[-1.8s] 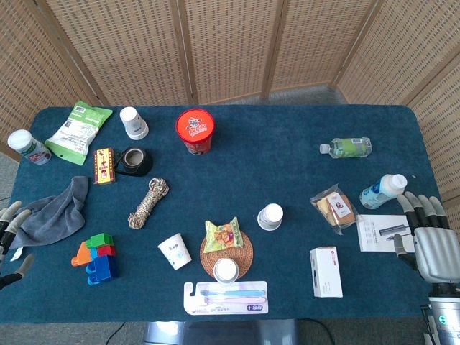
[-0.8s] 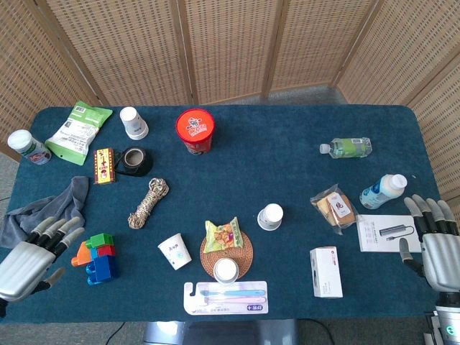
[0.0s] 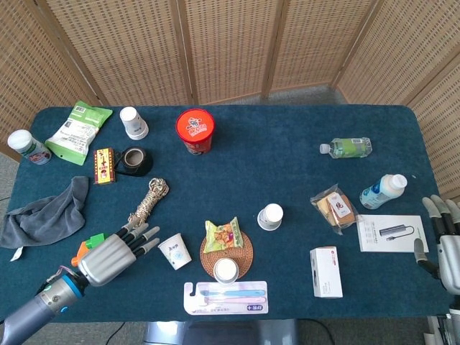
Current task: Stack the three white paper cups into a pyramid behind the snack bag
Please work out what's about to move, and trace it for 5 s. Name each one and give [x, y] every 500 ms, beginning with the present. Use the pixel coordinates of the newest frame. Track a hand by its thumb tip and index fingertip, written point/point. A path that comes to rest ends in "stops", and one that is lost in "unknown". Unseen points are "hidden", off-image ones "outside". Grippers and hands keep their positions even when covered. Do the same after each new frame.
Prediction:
white paper cup: [175, 252] [175, 252] [175, 252] [175, 252] [175, 252] [175, 252] [171, 240] [165, 225] [170, 218] [175, 219] [174, 219]
left robot hand: [138, 265]/[158, 240] [158, 265]/[176, 245] [170, 268]/[188, 257] [175, 267]/[196, 254] [177, 267]/[194, 255] [175, 268]/[188, 260] [170, 256]/[181, 240] [164, 236]/[173, 213] [169, 225]/[176, 202] [178, 223]/[183, 188] [165, 224]/[173, 183]
right robot hand: [418, 240]/[425, 199] [423, 241]/[431, 200] [428, 243]/[437, 202] [432, 245]/[442, 204] [433, 247]/[443, 205] [431, 246]/[440, 205] [426, 244]/[434, 203] [422, 241]/[429, 201] [423, 240]/[431, 200] [429, 241]/[438, 201] [427, 240]/[435, 199]

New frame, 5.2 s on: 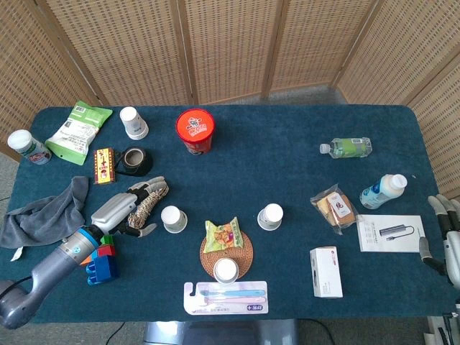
white paper cup: [174, 219] [174, 219] [174, 219] [174, 219] [174, 219] [171, 218] [169, 216] [175, 208] [203, 202] [229, 203] [239, 206]
left robot hand: [155, 225]/[165, 184] [134, 233]/[155, 197] [152, 236]/[174, 206] [162, 235]/[182, 206] [170, 231]/[187, 209] [172, 226]/[181, 213] [172, 222]/[180, 210] [178, 215]/[185, 200] [203, 208]/[213, 193] [229, 211]/[239, 196] [236, 212]/[248, 195]
right robot hand: [423, 239]/[431, 198] [418, 239]/[425, 198] [427, 242]/[435, 202] [431, 244]/[440, 203] [434, 245]/[443, 204] [436, 247]/[446, 206] [436, 247]/[447, 206] [436, 247]/[447, 206] [425, 249]/[434, 208] [426, 252]/[435, 210] [428, 252]/[436, 210]

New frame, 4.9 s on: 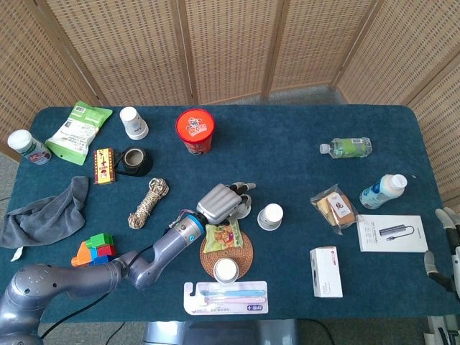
white paper cup: [226, 271] [226, 271] [226, 271] [226, 271] [226, 271] [226, 271] [226, 271] [224, 269] [216, 259] [191, 231] [186, 212]
left robot hand: [237, 213]/[247, 200] [230, 206]/[252, 178] [194, 214]/[218, 186] [194, 247]/[224, 225] [200, 279]/[236, 262] [212, 284]/[248, 269] [221, 284]/[256, 269] [226, 279]/[246, 267] [221, 268]/[236, 256] [197, 238]/[210, 223] [193, 218]/[203, 202]
right robot hand: [429, 252]/[438, 211] [423, 250]/[430, 208] [410, 244]/[413, 203] [409, 240]/[412, 199] [415, 239]/[419, 198] [423, 241]/[429, 200] [430, 243]/[439, 203] [435, 245]/[445, 204] [434, 244]/[443, 203] [424, 240]/[432, 200] [420, 239]/[427, 199]

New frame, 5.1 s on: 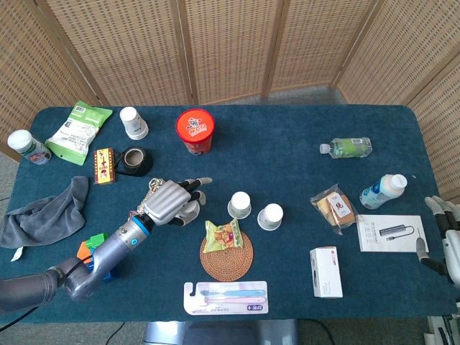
white paper cup: [186, 209] [197, 206] [208, 206] [211, 206] [211, 206] [211, 205] [212, 203] [215, 201] stops
left robot hand: [193, 215]/[203, 198] [204, 213]/[213, 197] [208, 213]/[224, 191] [202, 214]/[223, 187] [203, 214]/[223, 190] [209, 213]/[223, 195] [211, 211]/[221, 195] [216, 209]/[226, 193] [219, 211]/[229, 194] [220, 212]/[232, 192] [209, 209]/[223, 186]
right robot hand: [420, 239]/[427, 199] [426, 241]/[434, 201] [430, 242]/[438, 202] [429, 243]/[438, 202] [433, 246]/[443, 205] [437, 248]/[448, 207] [437, 247]/[448, 206] [440, 248]/[451, 207] [441, 249]/[453, 208] [440, 249]/[452, 208] [426, 245]/[434, 205]

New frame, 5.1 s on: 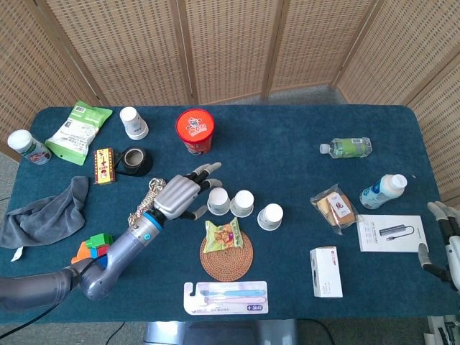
left robot hand: [206, 208]/[221, 184] [159, 204]/[173, 175] [111, 212]/[122, 179] [85, 219]/[93, 181] [76, 222]/[81, 180] [68, 224]/[70, 180] [63, 226]/[64, 181] [61, 226]/[62, 182] [62, 226]/[63, 181] [65, 226]/[66, 182] [67, 228]/[69, 184]
right robot hand: [422, 244]/[430, 204] [390, 240]/[389, 201] [354, 242]/[344, 203] [319, 243]/[303, 204] [291, 239]/[272, 203] [276, 237]/[256, 203] [277, 233]/[258, 203] [277, 230]/[261, 206] [278, 227]/[266, 209] [278, 225]/[265, 207] [272, 218]/[258, 199]

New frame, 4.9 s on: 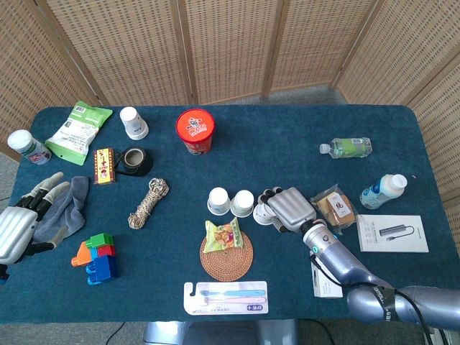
white paper cup: [267, 211] [261, 206] [253, 203] [239, 203] [232, 199] [232, 197] stops
left robot hand: [67, 228]/[68, 184] [69, 229]/[71, 185] [69, 229]/[72, 185] [66, 229]/[67, 185] [62, 229]/[64, 185] [61, 228]/[64, 185] [61, 228]/[63, 184] [60, 228]/[62, 184] [55, 226]/[56, 182] [46, 224]/[43, 179] [34, 221]/[27, 175]
right robot hand: [273, 219]/[259, 200] [268, 213]/[253, 194] [260, 209]/[244, 191] [245, 209]/[228, 191] [239, 206]/[219, 188] [240, 205]/[218, 185] [240, 204]/[218, 182] [242, 202]/[218, 178] [245, 193]/[223, 166] [271, 172]/[254, 143] [315, 160]/[302, 127]

